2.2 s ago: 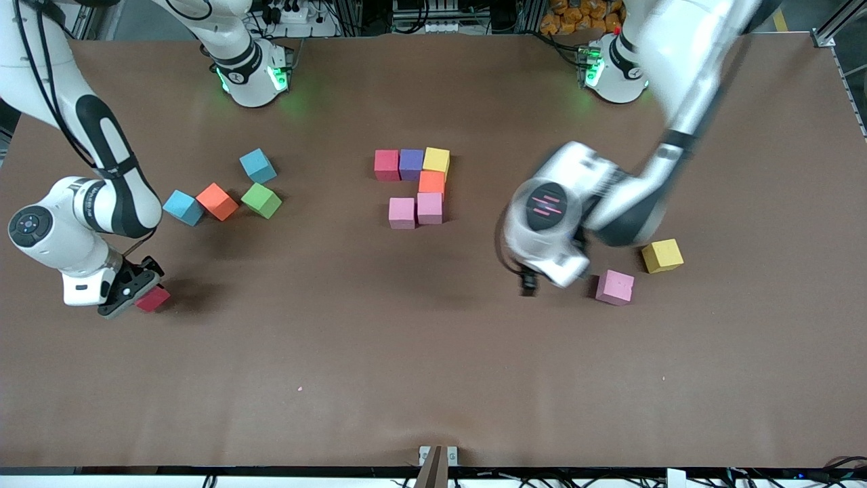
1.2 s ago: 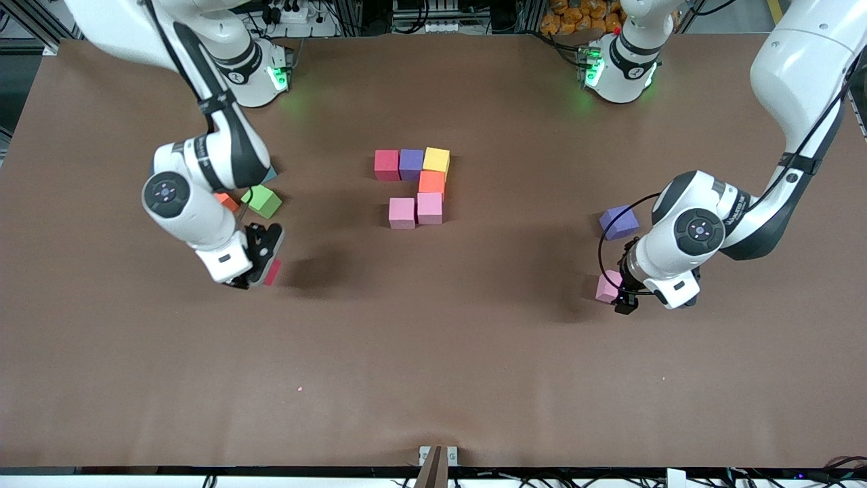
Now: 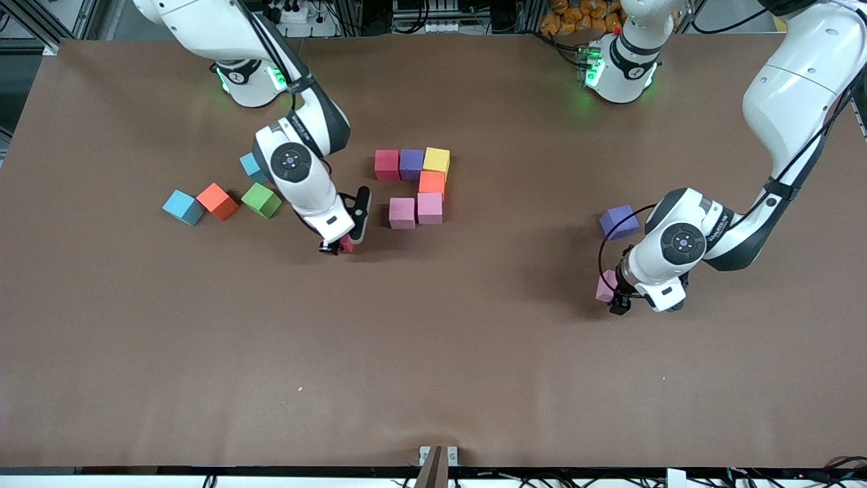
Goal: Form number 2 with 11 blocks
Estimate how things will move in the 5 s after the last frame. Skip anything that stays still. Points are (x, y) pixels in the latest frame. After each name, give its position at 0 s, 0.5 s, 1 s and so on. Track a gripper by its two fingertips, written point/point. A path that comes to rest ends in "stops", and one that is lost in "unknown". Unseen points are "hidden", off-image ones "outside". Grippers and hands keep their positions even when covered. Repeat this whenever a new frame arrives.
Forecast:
red block: (344, 241) (360, 233) (368, 227) (376, 222) (381, 217) stops
pink block: (614, 287) (614, 287) (610, 287) (606, 286) (603, 286) (598, 286) (588, 287) (580, 287) (574, 287) (573, 288) (553, 292)
robot's left gripper: (614, 305)/(620, 272) (614, 301)/(618, 280) (606, 302)/(611, 281) (606, 302)/(611, 281) (602, 301)/(607, 280) (601, 301)/(606, 280) (594, 301)/(600, 280) (578, 302)/(587, 282) (573, 301)/(582, 282) (572, 301)/(581, 282) (552, 303)/(564, 285)
robot's right gripper: (339, 249)/(344, 229) (356, 241)/(359, 221) (371, 232)/(374, 212) (378, 228)/(380, 208) (379, 226)/(382, 206) (381, 224)/(383, 205) (383, 223)/(385, 203) (383, 224)/(385, 201) (383, 228)/(386, 196) (381, 219)/(384, 187) (351, 228)/(359, 194)

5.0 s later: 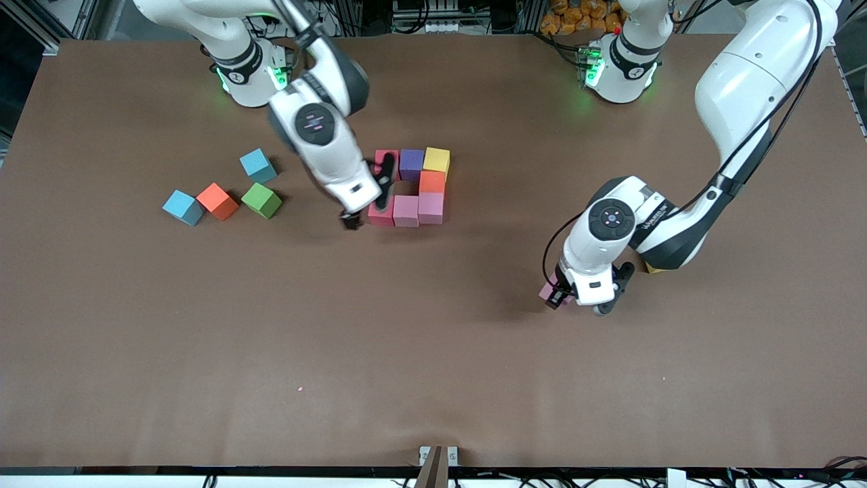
pink block: (557, 291) (503, 293) (462, 286) (425, 278) (401, 268) (393, 259) (398, 265) (464, 298) (556, 301) (603, 281) (592, 273)
robot's left gripper: (554, 303)/(565, 284) (499, 301)/(515, 285) (427, 291)/(447, 280) (399, 278)/(420, 271) (387, 271)/(409, 267) (378, 257)/(401, 256) (380, 263)/(403, 259) (458, 310)/(477, 295) (558, 324)/(568, 302) (609, 296)/(611, 272) (592, 289)/(597, 266)
robot's right gripper: (356, 225)/(364, 191) (241, 271)/(266, 239) (169, 264)/(196, 235) (177, 236)/(198, 207) (197, 220)/(216, 192) (208, 218)/(226, 189) (209, 218)/(227, 190) (206, 214)/(226, 187) stops

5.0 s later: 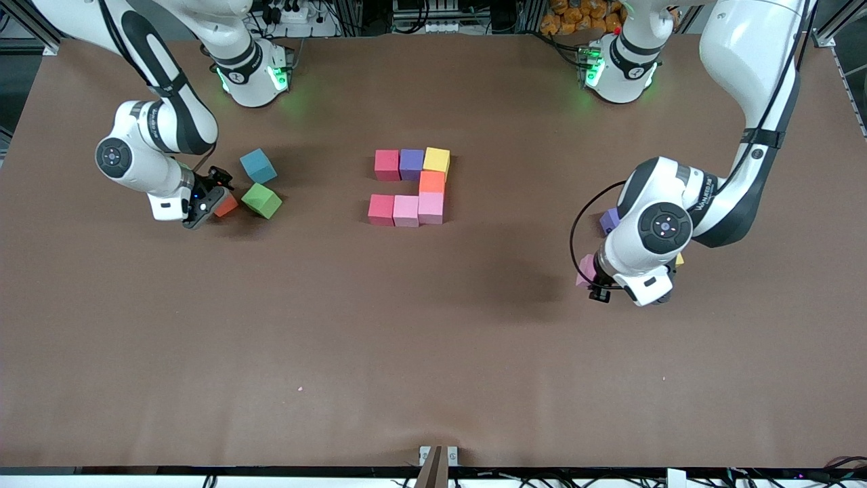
orange block: (219, 201) (217, 202) (223, 219) (263, 240) (344, 248) (374, 248) (376, 243) (377, 238) stops
robot's right gripper: (207, 211)/(228, 188) (207, 207)/(222, 192) (202, 219)/(218, 203) (251, 242)/(273, 227) (349, 247)/(372, 242) (361, 246)/(383, 245) (367, 241)/(387, 240) (369, 236)/(389, 235) (370, 234)/(389, 234) (362, 235)/(395, 234) (332, 239)/(368, 236)

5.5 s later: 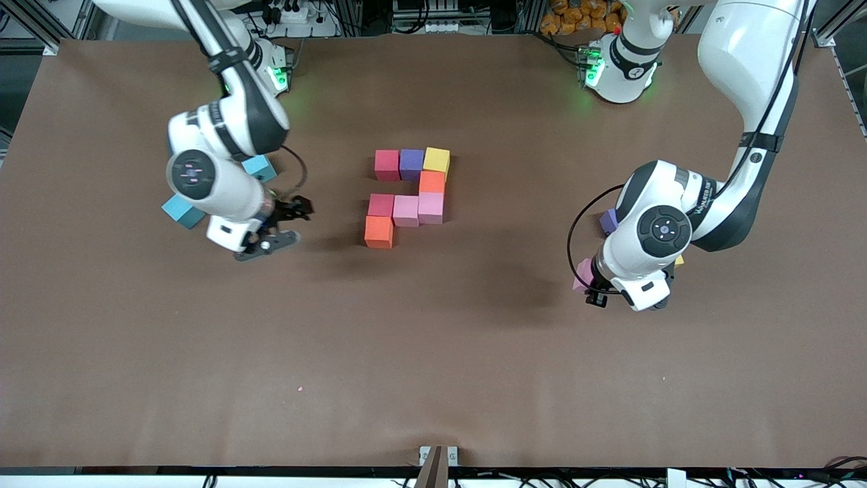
green block: (261, 201) (262, 201) (263, 201) (260, 200) (255, 201) (252, 204) (252, 205) (252, 205) (251, 205) (249, 210) (253, 236)
robot's right gripper: (271, 230)/(307, 218) (249, 218)/(279, 198) (244, 216)/(269, 192) (246, 210)/(270, 186) (242, 209)/(267, 186) (235, 208)/(260, 185) (234, 210)/(258, 186) (235, 215)/(259, 191) (235, 213)/(256, 193) (237, 215)/(252, 200) (238, 238)/(258, 222)

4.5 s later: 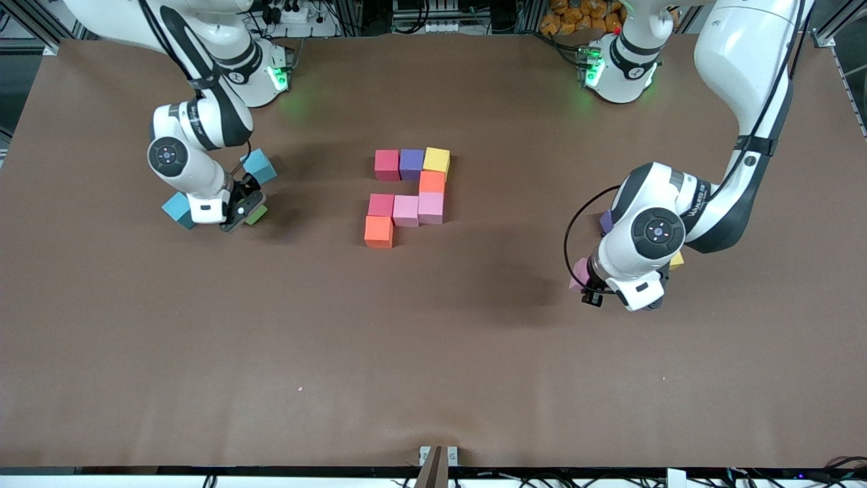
pink block: (587, 277) (587, 277) (585, 276) (584, 276) (579, 275) (564, 275) (537, 278) (506, 277) (490, 284) (481, 285) (475, 284)
green block: (249, 209) (251, 235) (294, 252) (337, 270) (373, 280) (377, 273) (375, 269) (374, 266) stops
robot's left gripper: (586, 293)/(592, 269) (586, 293)/(592, 270) (586, 294)/(591, 270) (585, 294)/(591, 270) (580, 292)/(587, 269) (564, 290)/(572, 268) (536, 294)/(540, 271) (506, 291)/(507, 267) (490, 298)/(490, 276) (481, 297)/(481, 275) (476, 296)/(476, 274)
robot's right gripper: (237, 214)/(253, 199) (236, 236)/(255, 221) (296, 264)/(319, 255) (343, 276)/(366, 277) (362, 275)/(385, 276) (366, 267)/(389, 267) (362, 262)/(384, 262) (362, 261)/(384, 261) (362, 257)/(384, 257) stops

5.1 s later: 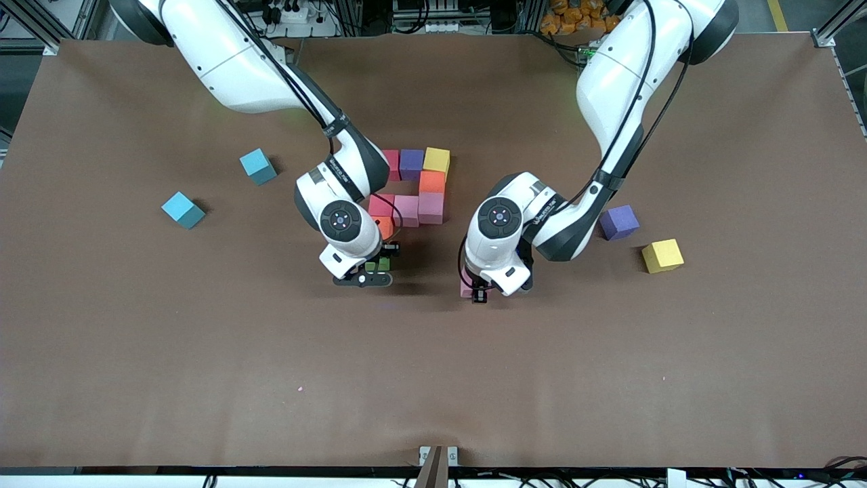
pink block: (474, 283) (467, 282) (460, 281) (441, 276) (424, 272) (412, 266) (407, 261) stops
robot's left gripper: (475, 296)/(476, 274) (464, 292)/(464, 271) (462, 293)/(462, 272) (443, 289)/(444, 268) (424, 284)/(424, 264) (411, 277)/(412, 257) (407, 273)/(408, 252) (407, 272)/(408, 251) (405, 270)/(406, 250) (404, 274)/(406, 242) (404, 275)/(406, 242)
robot's right gripper: (365, 255)/(387, 255) (364, 255)/(388, 255) (361, 255)/(390, 255) (353, 255)/(386, 255) (285, 250)/(327, 252) (154, 225)/(202, 229) (41, 188)/(99, 191) (17, 157)/(78, 159) (39, 167)/(97, 166) (38, 169)/(94, 169) (32, 168)/(88, 169)

